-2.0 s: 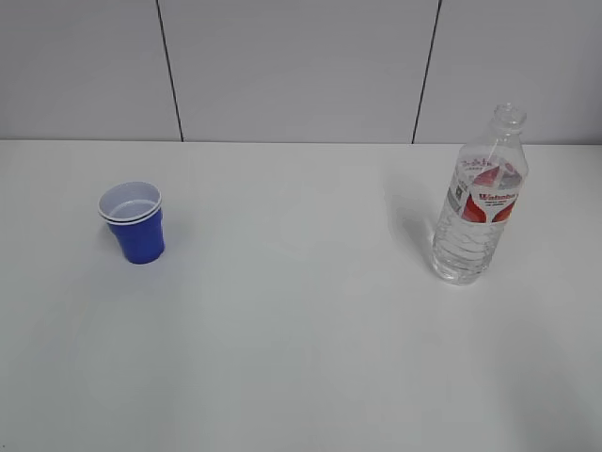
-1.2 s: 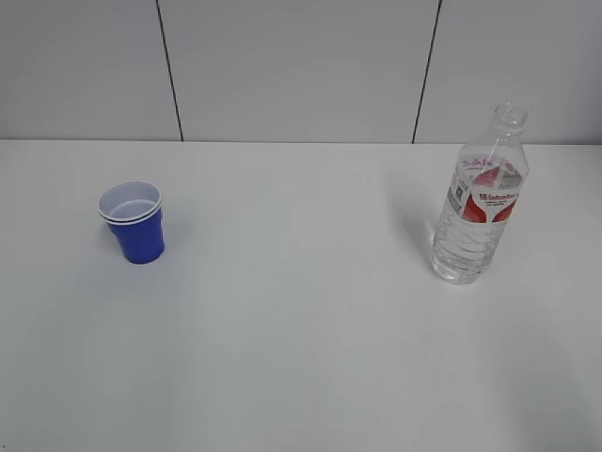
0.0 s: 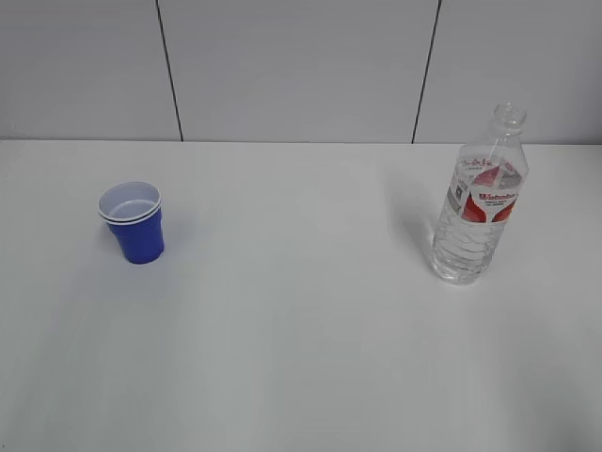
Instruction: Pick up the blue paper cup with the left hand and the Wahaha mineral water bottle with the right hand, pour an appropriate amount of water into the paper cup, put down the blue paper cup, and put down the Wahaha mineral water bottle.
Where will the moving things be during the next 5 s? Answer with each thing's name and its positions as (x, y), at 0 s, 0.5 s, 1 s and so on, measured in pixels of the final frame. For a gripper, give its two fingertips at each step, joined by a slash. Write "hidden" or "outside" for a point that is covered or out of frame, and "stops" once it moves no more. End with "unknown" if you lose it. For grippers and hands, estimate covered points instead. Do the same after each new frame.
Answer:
robot's left gripper: outside outside outside outside outside/(42, 134) (70, 204)/(110, 215) (66, 209)/(120, 224) (98, 229)/(145, 245) (110, 236)/(155, 247) (120, 227)/(163, 236) (127, 224)/(166, 232)

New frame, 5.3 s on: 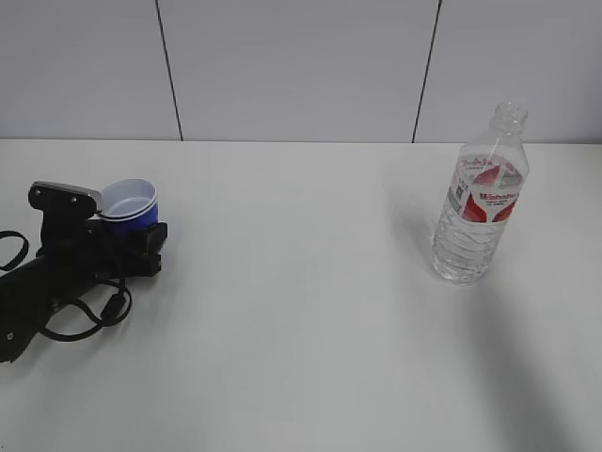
blue paper cup: (131, 219) (125, 203) (121, 172) (126, 164) (130, 170) (129, 172) (129, 173) (129, 174) (126, 172) stops
robot's left gripper: (131, 225)/(162, 231) (132, 218)/(162, 225) (127, 173)/(158, 189) (146, 164)/(172, 185) (147, 172)/(173, 193) (147, 174)/(173, 195) (146, 173)/(173, 194) (146, 173)/(172, 194) (143, 172)/(170, 192) stops
robot's right gripper: outside outside outside outside (555, 44)/outside (533, 105)/(589, 100) (534, 175)/(591, 168) (510, 204)/(563, 194) (490, 250)/(536, 241) (471, 256)/(525, 241) (473, 209)/(529, 198)

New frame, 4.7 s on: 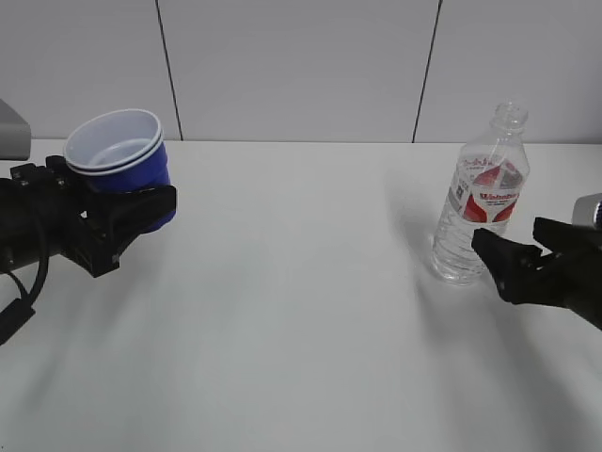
blue paper cup: (124, 170) (124, 170) (124, 170) (124, 170) (124, 170) (124, 170) (124, 170) (124, 170) (174, 183) (226, 196) (276, 208)
clear Wahaha water bottle: (480, 200) (480, 200) (480, 200) (480, 200) (480, 198) (481, 197) (481, 194) (484, 192) (479, 163) (474, 132) (468, 100)
robot's left gripper: (141, 170)/(168, 190) (141, 171)/(168, 190) (141, 170)/(168, 190) (141, 170)/(168, 190) (141, 170)/(168, 190) (141, 170)/(168, 190) (141, 170)/(168, 190) (141, 171)/(168, 190) (145, 182)/(172, 201) (216, 219)/(236, 239) (295, 204)/(314, 228)
robot's right gripper: (474, 237)/(530, 223) (466, 201)/(520, 190) (452, 209)/(501, 199) (452, 203)/(500, 194) (446, 213)/(493, 204) (441, 212)/(485, 205) (439, 211)/(482, 204) (444, 209)/(477, 203) (445, 208)/(478, 204) (447, 174)/(481, 167) (432, 125)/(465, 107)

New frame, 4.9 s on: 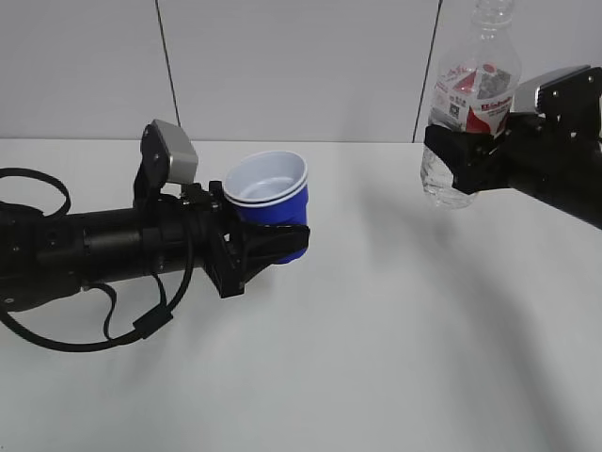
blue paper cup: (269, 207) (310, 214) (317, 207) (319, 214) (319, 218) (319, 216) (320, 215) (321, 219) (323, 223) stops
clear Wahaha water bottle: (469, 106) (458, 66) (413, 99) (394, 108) (393, 101) (392, 94) (390, 90) (390, 87) stops
robot's left gripper: (287, 206)/(306, 230) (324, 215)/(339, 241) (331, 206)/(345, 232) (331, 220)/(345, 245) (331, 222)/(345, 246) (331, 221)/(345, 246) (332, 220)/(346, 244) (335, 217)/(349, 241) (338, 227)/(349, 253) stops
robot's right gripper: (433, 131)/(466, 115) (432, 98)/(462, 72) (405, 134)/(423, 99) (389, 136)/(403, 97) (391, 114)/(404, 74) (389, 102)/(401, 60) (389, 96)/(398, 55) (389, 91)/(396, 50) (387, 86)/(395, 45) stops

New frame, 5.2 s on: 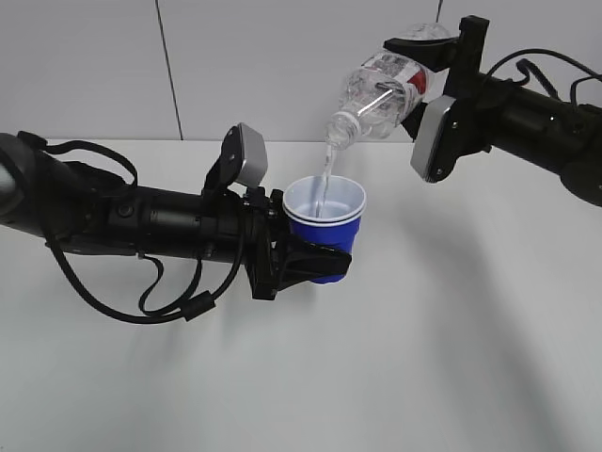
blue paper cup: (325, 228) (325, 228) (325, 228) (325, 228) (324, 225) (320, 209) (310, 200) (278, 186) (233, 170) (212, 165) (178, 171)
clear Wahaha water bottle: (390, 84) (390, 84) (390, 84) (391, 83) (393, 78) (403, 67) (394, 76) (395, 82) (401, 86) (421, 88) (440, 89)
robot's left gripper: (339, 230)/(350, 258) (339, 230)/(350, 258) (339, 230)/(350, 258) (339, 230)/(350, 258) (339, 229)/(350, 257) (337, 212)/(351, 236) (333, 210)/(348, 233) (287, 182)/(303, 199) (242, 169)/(258, 186) (224, 165)/(243, 183) (181, 172)/(207, 184)
robot's right gripper: (387, 85)/(395, 44) (387, 85)/(395, 44) (388, 85)/(395, 44) (387, 84)/(395, 43) (387, 82)/(398, 40) (381, 80)/(405, 41) (372, 95)/(398, 71) (365, 108)/(388, 86) (375, 114)/(398, 92) (394, 114)/(418, 97) (413, 116)/(439, 101)

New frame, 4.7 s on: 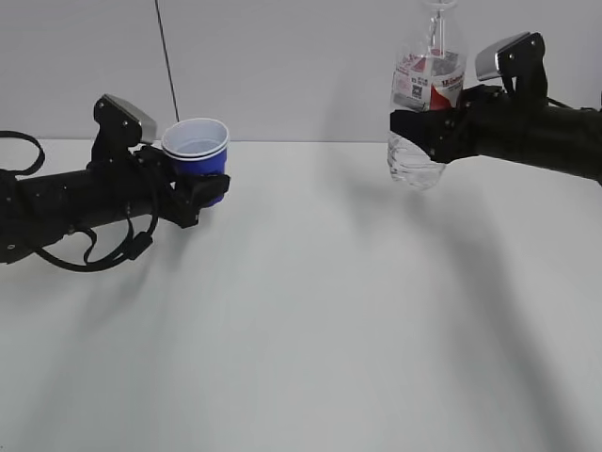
blue paper cup: (198, 162) (164, 177) (148, 170) (149, 182) (154, 216) stops
clear Wahaha water bottle: (427, 95) (451, 86) (483, 110) (480, 127) (474, 130) (470, 133) (466, 136) stops
robot's left gripper: (206, 165)/(228, 180) (170, 180)/(196, 192) (152, 174)/(180, 183) (151, 185)/(179, 194) (156, 219)/(183, 228) (157, 223)/(184, 232) (153, 227)/(188, 238) (152, 229)/(189, 241) (110, 251)/(151, 266) (37, 254)/(87, 268) outside/(9, 217)
robot's right gripper: (402, 120)/(426, 103) (426, 111)/(455, 97) (452, 135)/(486, 123) (445, 150)/(478, 137) (438, 154)/(471, 140) (435, 157)/(467, 141) (429, 161)/(460, 144) stops

